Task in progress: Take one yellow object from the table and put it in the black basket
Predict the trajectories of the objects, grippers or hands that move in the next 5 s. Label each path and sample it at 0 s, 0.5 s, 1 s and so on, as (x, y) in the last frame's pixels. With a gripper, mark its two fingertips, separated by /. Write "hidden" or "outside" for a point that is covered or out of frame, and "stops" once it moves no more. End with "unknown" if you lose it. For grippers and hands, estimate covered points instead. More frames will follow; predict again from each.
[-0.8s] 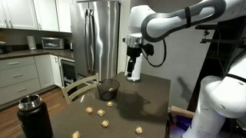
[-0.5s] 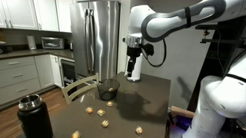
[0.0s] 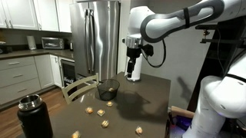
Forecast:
yellow wrapped candy: (105, 124) (105, 124) (105, 124) (105, 124) (105, 124) (105, 124) (105, 124) (105, 124) (106, 122) (107, 121) (108, 112)
gripper: (132, 70)/(130, 77) (126, 81)/(125, 88) (118, 93)/(120, 102) (113, 101)/(117, 109) (106, 105)/(111, 114) (105, 115)/(110, 122) (101, 124)/(107, 132) (102, 124)/(106, 130) (104, 119)/(108, 127) (106, 120)/(108, 124) (111, 116)/(113, 119)

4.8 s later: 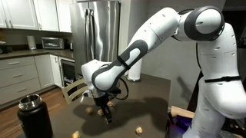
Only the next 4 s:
yellow wrapped candy: (108, 120) (108, 102) (108, 84) (109, 79) (109, 76) (109, 76) (111, 85) (112, 91) (113, 92)
gripper: (109, 119)/(110, 122) (113, 106)/(114, 109) (111, 84)/(111, 86) (108, 74)/(107, 75) (111, 77)/(109, 78) (112, 77)/(110, 78) (112, 76)/(109, 79) (113, 75)/(107, 80) (115, 75)/(109, 80)

